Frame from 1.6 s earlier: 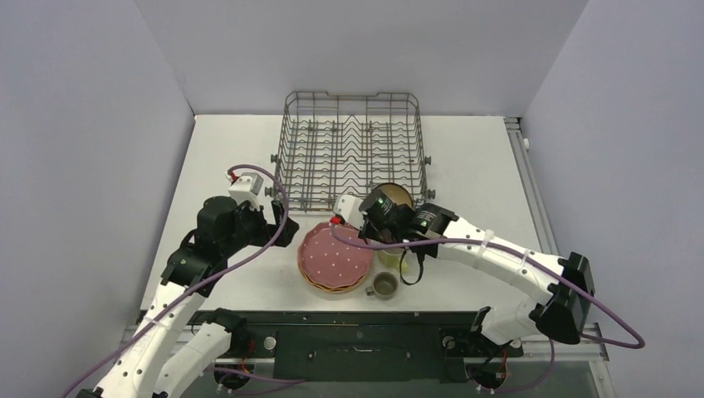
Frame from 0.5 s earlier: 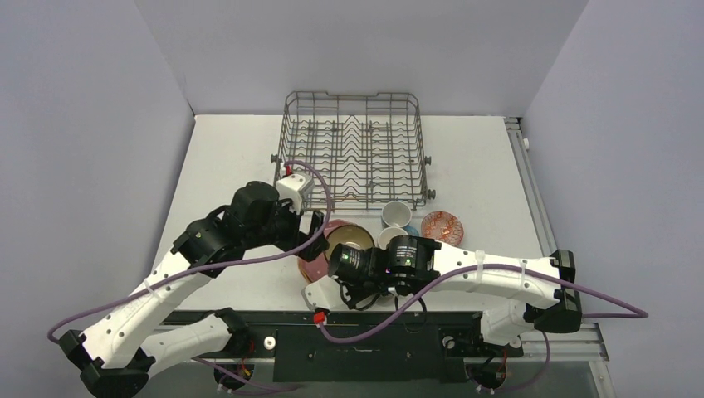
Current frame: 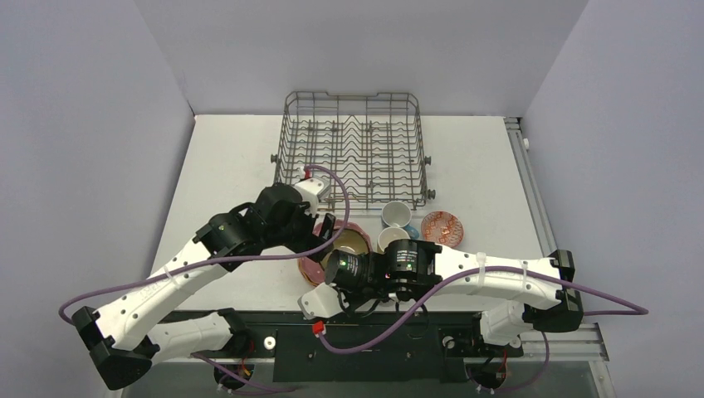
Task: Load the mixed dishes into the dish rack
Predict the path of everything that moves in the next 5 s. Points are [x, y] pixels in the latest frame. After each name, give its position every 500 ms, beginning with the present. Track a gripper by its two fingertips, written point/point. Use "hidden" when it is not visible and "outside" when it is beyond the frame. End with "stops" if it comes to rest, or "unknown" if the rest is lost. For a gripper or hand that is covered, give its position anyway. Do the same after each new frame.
dark bowl with tan interior: [345, 248] [343, 248] [340, 248] [337, 246] [335, 241] [334, 237] [336, 233] stops
robot's left gripper: [309, 232]/[331, 246] [327, 240]/[327, 241] [326, 240]/[326, 241] [316, 239]/[317, 239] [320, 233]/[320, 233] [325, 229]/[326, 229] [327, 227]/[327, 227] [329, 223]/[329, 223] stops
robot's right gripper: [354, 276]/[354, 276] [349, 274]/[349, 274] [355, 269]/[353, 263] [381, 239]/[386, 225] [391, 223]/[406, 211] [377, 221]/[402, 211] [360, 226]/[381, 218] [342, 235]/[362, 227] [340, 232]/[356, 228] [341, 232]/[352, 231] [340, 233]/[351, 232]

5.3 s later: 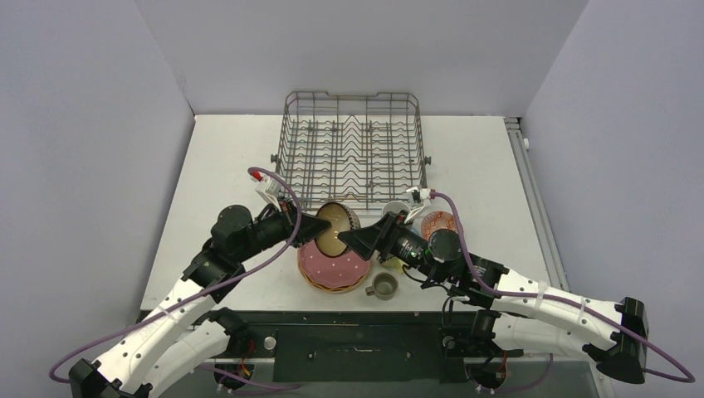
dark bowl with tan interior: [338, 229] [338, 234] [341, 232] [350, 219] [366, 190] [367, 219] [374, 225] stops
orange patterned bowl: [442, 229] [442, 229] [442, 229] [442, 229] [442, 229] [445, 230] [460, 230] stops
blue flowered mug: [399, 218] [399, 218] [399, 218] hidden [399, 218] [407, 223] [424, 242] [431, 247] stops
robot's left gripper: [329, 220]/[329, 221] [328, 216]/[334, 218] [324, 216]/[335, 219] [308, 208]/[327, 211] [303, 210]/[323, 213] [303, 213]/[323, 216] [301, 214]/[321, 217] [300, 214]/[321, 217] [295, 221]/[319, 225] [288, 225]/[315, 231] [284, 224]/[311, 232]
robot's right gripper: [341, 234]/[351, 233] [340, 240]/[350, 238] [345, 229]/[359, 227] [351, 215]/[368, 214] [367, 175]/[385, 177] [376, 136]/[376, 136] [378, 142]/[378, 142] [371, 150]/[376, 150] [368, 178]/[380, 176] [382, 211]/[400, 207] [382, 218]/[401, 216]

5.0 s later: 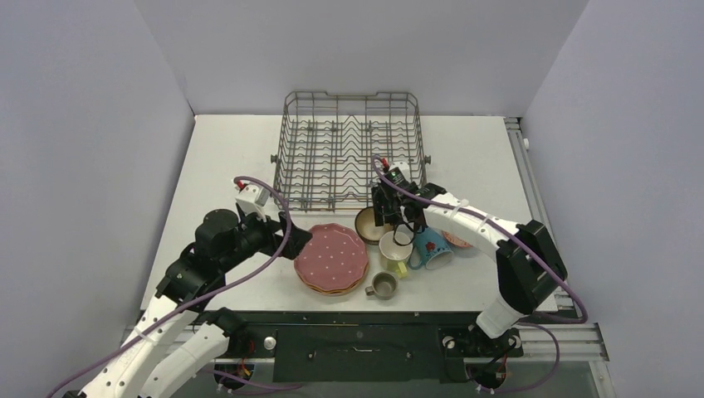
dark bowl with tan interior: [375, 224] [375, 224] [372, 223] [374, 220] [382, 212] [367, 214] [350, 216] [340, 218] [339, 223] stops
robot's left gripper: [283, 224]/[310, 232] [281, 224]/[309, 232] [281, 224]/[308, 231] [281, 224]/[308, 231] [287, 226]/[313, 233] [298, 224]/[322, 229] [307, 225]/[333, 228] [321, 221]/[329, 222] [325, 221]/[326, 221] [333, 229]/[334, 229] [337, 225]/[337, 225]
robot's right gripper: [381, 219]/[401, 218] [381, 224]/[395, 223] [389, 223]/[389, 223] [393, 222]/[393, 222] [406, 210]/[406, 210] [383, 210]/[383, 210] [366, 209]/[366, 209] [360, 211]/[360, 211] [355, 210]/[362, 208] [352, 221]/[377, 213] [345, 230]/[364, 225]

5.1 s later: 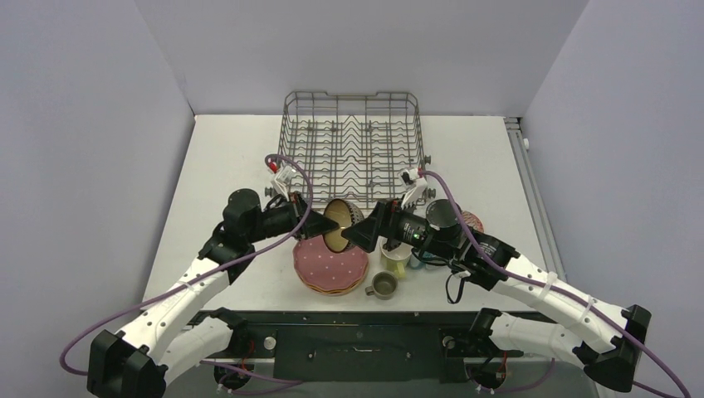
dark bowl with tan interior: [343, 225] [342, 223] [340, 224] [338, 226] [338, 227] [338, 226] [342, 226] [352, 228] [361, 212] [385, 172] [393, 158]
robot's left gripper: [337, 222]/[338, 222] [337, 221]/[337, 221] [335, 221]/[335, 221] [332, 224]/[333, 224] [332, 224]/[332, 224] [331, 225]/[332, 225] [329, 225]/[334, 225] [325, 226]/[335, 225] [316, 224]/[330, 224] [307, 228]/[322, 229] [303, 231]/[318, 234]
robot's right gripper: [344, 230]/[362, 226] [342, 226]/[356, 223] [341, 228]/[356, 225] [339, 230]/[355, 228] [339, 230]/[354, 229] [339, 229]/[354, 228] [343, 225]/[359, 226] [350, 228]/[368, 230] [356, 210]/[374, 212] [376, 164]/[396, 168] [380, 146]/[400, 147]

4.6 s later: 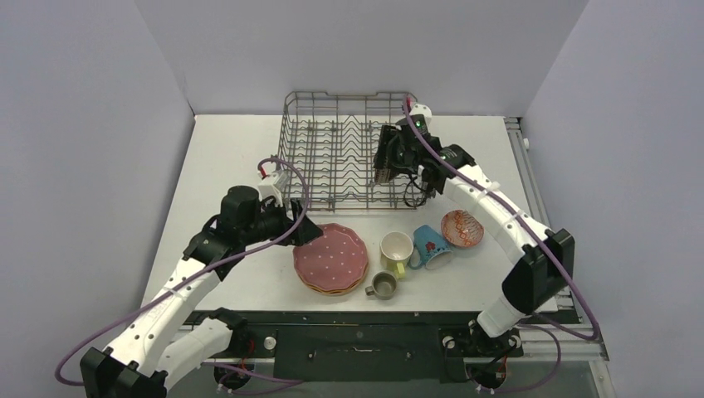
dark bowl with tan interior: [388, 167] [393, 157] [395, 150] [392, 149] [390, 152] [388, 155] [386, 158] [388, 161] [392, 161] stops
robot's left gripper: [306, 229]/[321, 231] [303, 232]/[318, 234] [302, 232]/[317, 235] [302, 232]/[317, 235] [301, 233]/[317, 235] [300, 232]/[316, 234] [299, 231]/[315, 233] [297, 230]/[314, 232] [294, 230]/[315, 233] stops
robot's right gripper: [377, 159]/[397, 162] [381, 145]/[401, 145] [391, 145]/[409, 141] [393, 148]/[409, 142] [392, 149]/[407, 142] [392, 150]/[407, 143] [380, 154]/[401, 145] [378, 147]/[403, 139] [392, 146]/[419, 142] [420, 175]/[447, 175] [438, 211]/[464, 215]

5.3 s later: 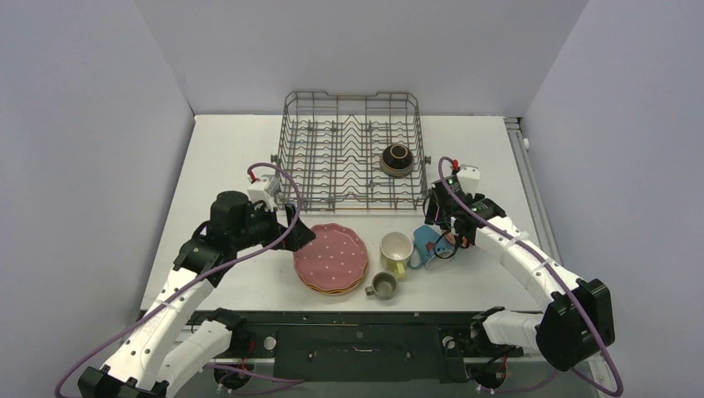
orange patterned bowl: [462, 229] [462, 229] [463, 230] [467, 231] [463, 214] [439, 209] [414, 223] [390, 247] [372, 266] [364, 272] [363, 274]
robot's left gripper: [289, 230]/[314, 234] [289, 230]/[313, 233] [289, 230]/[313, 233] [289, 230]/[313, 233] [289, 230]/[314, 233] [289, 231]/[314, 234] [283, 220]/[309, 225] [289, 222]/[316, 231] [313, 232]/[338, 249] [327, 244]/[350, 265] [336, 252]/[355, 271]
robot's right gripper: [437, 217]/[460, 224] [436, 221]/[453, 226] [441, 228]/[449, 230] [449, 227]/[449, 227] [446, 211]/[446, 211] [414, 216]/[414, 216] [392, 240]/[392, 240] [382, 272]/[382, 272] [378, 293]/[378, 293] [373, 296]/[373, 296] [371, 298]/[371, 298]

